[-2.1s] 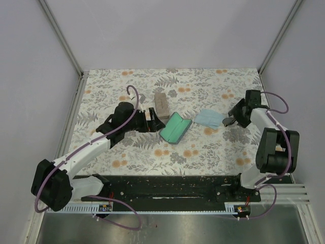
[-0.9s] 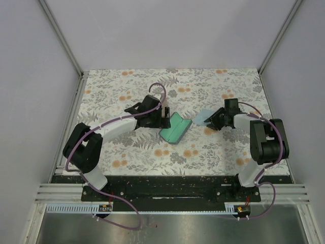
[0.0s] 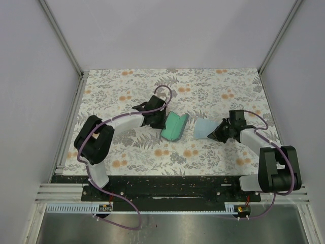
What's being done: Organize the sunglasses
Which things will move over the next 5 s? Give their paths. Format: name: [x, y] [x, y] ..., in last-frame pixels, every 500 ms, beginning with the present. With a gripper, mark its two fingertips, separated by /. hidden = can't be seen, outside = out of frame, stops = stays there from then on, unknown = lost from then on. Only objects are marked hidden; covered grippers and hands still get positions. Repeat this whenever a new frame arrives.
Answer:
green-lined glasses case: [175, 126] [156, 125] [151, 125] stops
light blue cloth: [206, 129] [201, 133] [190, 138] [191, 138] [192, 138] [192, 138] [192, 138] [192, 138] [192, 138] [190, 139] [187, 138]
robot's left gripper: [163, 127]/[165, 128] [144, 128]/[145, 128] [136, 125]/[146, 125] [160, 122]/[170, 125] [170, 134]/[177, 137] [172, 133]/[179, 135] [175, 136]/[180, 137] [172, 138]/[176, 140] [176, 139]/[176, 139] [172, 135]/[172, 135] [171, 135]/[171, 135]
robot's right gripper: [208, 136]/[208, 136] [198, 140]/[198, 140] [184, 141]/[191, 145] [201, 140]/[207, 142] [203, 143]/[208, 144] [212, 138]/[212, 138] [209, 137]/[213, 139] [206, 137]/[211, 138] [206, 136]/[210, 137] [203, 128]/[208, 130] [198, 124]/[203, 126]

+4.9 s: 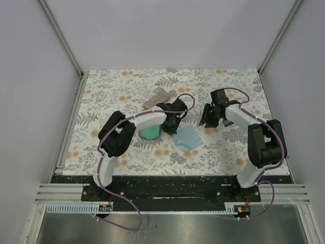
light blue cloth: [187, 138] [187, 139] [188, 139] [189, 140] [189, 140] [191, 144] [190, 146] stops
robot's left gripper: [171, 135]/[171, 135] [171, 134]/[171, 134] [179, 139]/[179, 139] [184, 147]/[184, 147] [187, 149]/[187, 149] [180, 151]/[188, 155] [176, 146]/[180, 148] [179, 149]/[179, 149] [177, 149]/[177, 149] stops
robot's right gripper: [199, 125]/[205, 127] [190, 126]/[195, 127] [192, 124]/[197, 125] [199, 123]/[204, 125] [198, 129]/[203, 131] [198, 130]/[204, 132] [195, 132]/[200, 133] [195, 132]/[200, 133] [194, 135]/[199, 136] [193, 135]/[197, 136] [193, 135]/[193, 135]

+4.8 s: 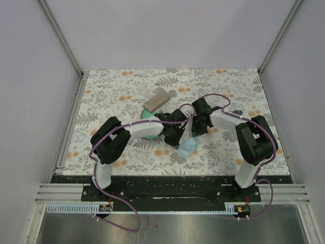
light blue cloth: [188, 147] [187, 144] [177, 132] [161, 125] [156, 124] [153, 124] [149, 124] [146, 124] [144, 125] stops
robot's left gripper: [177, 148]/[177, 148] [176, 144]/[176, 144] [168, 133]/[168, 133] [152, 130]/[152, 130] [146, 129]/[146, 129] [148, 131]/[148, 131] [143, 131]/[143, 131] [139, 133]/[139, 133] [135, 133]/[138, 132] [134, 124]/[139, 123] [135, 125]/[138, 125]
robot's right gripper: [193, 136]/[193, 136] [192, 133]/[192, 133] [184, 121]/[184, 121] [165, 111]/[165, 111] [155, 111]/[155, 111] [152, 111]/[152, 111] [145, 113]/[145, 113] [140, 113]/[142, 113] [140, 106]/[146, 106] [194, 97]/[203, 100] [227, 108]/[237, 115]

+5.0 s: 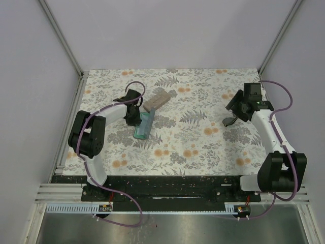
green-lined glasses case: [145, 125] [146, 123] [147, 123] [156, 131] [163, 134] stops
light blue cloth: [144, 125] [145, 124] [146, 124] [155, 131] [162, 135] stops
dark sunglasses: [233, 118] [232, 118] [232, 118] [232, 117] [220, 116] [188, 122] [157, 129] [132, 134] [129, 134] [132, 139] [133, 142]
robot's left gripper: [135, 125]/[138, 125] [139, 124]/[140, 124] [140, 125]/[140, 125] [148, 132]/[149, 132] [155, 135]/[157, 135] [150, 129]/[157, 128] [124, 121]/[131, 118] [114, 124]/[121, 119] [113, 127]/[121, 122] [115, 130]/[123, 125] [118, 136]/[125, 131]
robot's right gripper: [228, 108]/[238, 116] [234, 118]/[239, 124] [235, 117]/[237, 119] [234, 114]/[234, 114] [220, 108]/[220, 108] [195, 103]/[195, 103] [156, 119]/[156, 119] [132, 130]/[132, 130] [129, 131]/[129, 131] [133, 135]/[136, 137] [135, 130]/[145, 132]

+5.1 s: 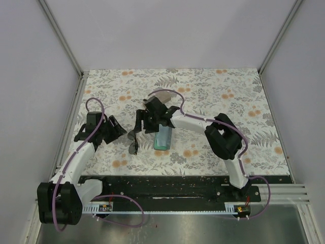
green-lined glasses case: [163, 134] [163, 134] [163, 134] [163, 134] [165, 135] [165, 135] [165, 135] [166, 134] [169, 134] stops
dark sunglasses: [133, 142] [133, 142] [132, 143] [147, 135] [154, 131] [154, 131] [154, 131] [156, 130] [157, 130] [151, 133] [150, 137]
robot's left gripper: [118, 137]/[126, 132] [113, 137]/[121, 131] [111, 137]/[119, 131] [112, 138]/[120, 132] [108, 137]/[116, 131] [126, 138]/[139, 130] [146, 128]/[160, 122] [149, 128]/[157, 125] [152, 127]/[152, 127] [146, 132]/[147, 132] [145, 137]/[146, 137]
robot's right gripper: [134, 132]/[145, 133] [133, 142]/[142, 141] [132, 143]/[135, 143] [149, 132]/[150, 131] [138, 142]/[148, 132] [158, 120]/[172, 116] [178, 117]/[192, 117] [180, 118]/[193, 119] [179, 118]/[192, 119] [177, 119]/[189, 120] [174, 122]/[186, 124]

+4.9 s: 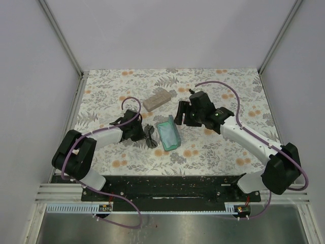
dark sunglasses: [150, 137] [150, 137] [150, 138] [150, 138] [158, 134] [168, 134] [169, 136] [169, 136] [168, 136] hidden hidden
robot's left gripper: [146, 137]/[146, 137] [135, 140]/[143, 137] [144, 137]/[152, 135] [149, 136]/[150, 136] [155, 133]/[156, 133] [166, 132]/[166, 132] [163, 136]/[169, 133] [161, 130]/[166, 128] [157, 131]/[158, 131] [159, 133]/[159, 133] [147, 138]/[147, 138]
robot's right gripper: [175, 121]/[187, 122] [173, 122]/[185, 124] [173, 122]/[185, 123] [173, 123]/[185, 124] [175, 123]/[187, 124] [181, 120]/[194, 122] [180, 121]/[195, 124] [182, 121]/[191, 122] [174, 126]/[178, 127] [173, 126]/[173, 126] [165, 135]/[165, 135]

